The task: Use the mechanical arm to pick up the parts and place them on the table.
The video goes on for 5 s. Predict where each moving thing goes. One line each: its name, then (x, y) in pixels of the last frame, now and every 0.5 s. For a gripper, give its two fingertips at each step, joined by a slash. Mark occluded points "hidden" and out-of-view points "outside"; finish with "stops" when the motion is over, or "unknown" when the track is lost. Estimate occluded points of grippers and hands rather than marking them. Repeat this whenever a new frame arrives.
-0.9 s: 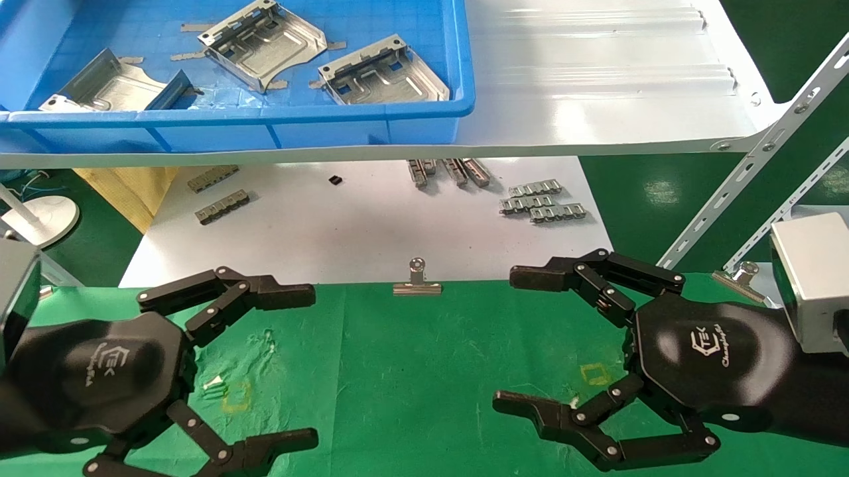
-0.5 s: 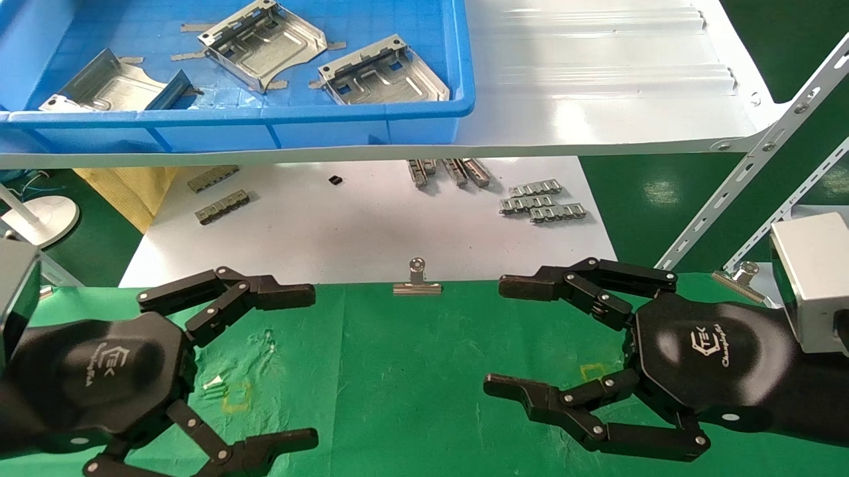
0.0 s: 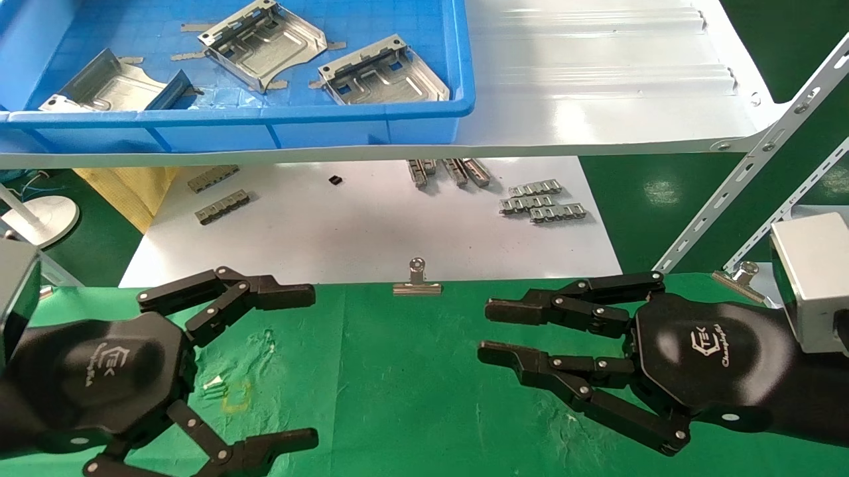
stamped metal bracket: (264, 45) (264, 45) (264, 45) (264, 45) (267, 39) (276, 24) (285, 8) (309, 130) (249, 283) (221, 376) (227, 380)
robot's left gripper: (310, 418)/(308, 304) (311, 282)/(294, 187) (275, 1)/outside (268, 23)/outside (260, 30)/(224, 6) (254, 22)/(239, 12) outside (293, 59)/(290, 49) (252, 236)/(251, 226) (232, 338)/(233, 329) (236, 348)/(237, 339)
robot's right gripper: (484, 355)/(490, 303) (483, 334)/(484, 321) (483, 331)/(484, 324) (483, 331)/(484, 324) (483, 334)/(484, 321) (484, 354)/(489, 303) (495, 386)/(503, 281) (503, 402)/(512, 272) stops

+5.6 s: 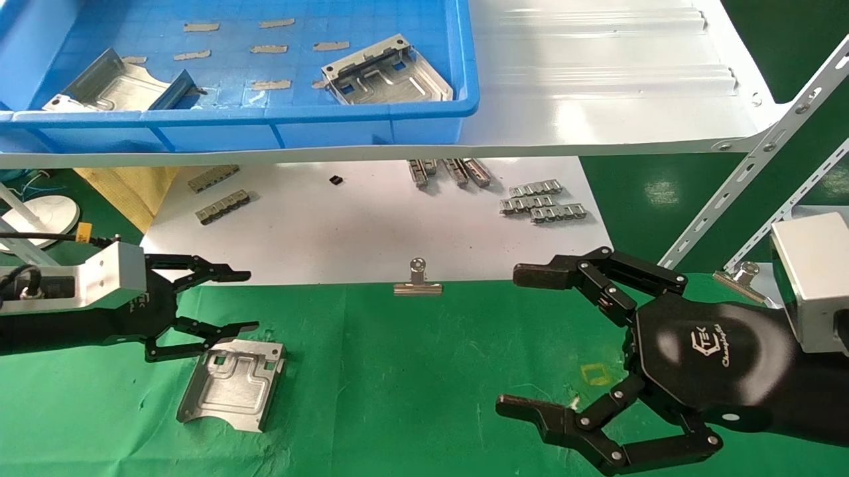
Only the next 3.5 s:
robot's left gripper: (249, 321)/(246, 294) (257, 329)/(251, 277) (281, 330)/(271, 265) (298, 336)/(287, 262) (307, 367)/(299, 276) (310, 425)/(309, 307) stops

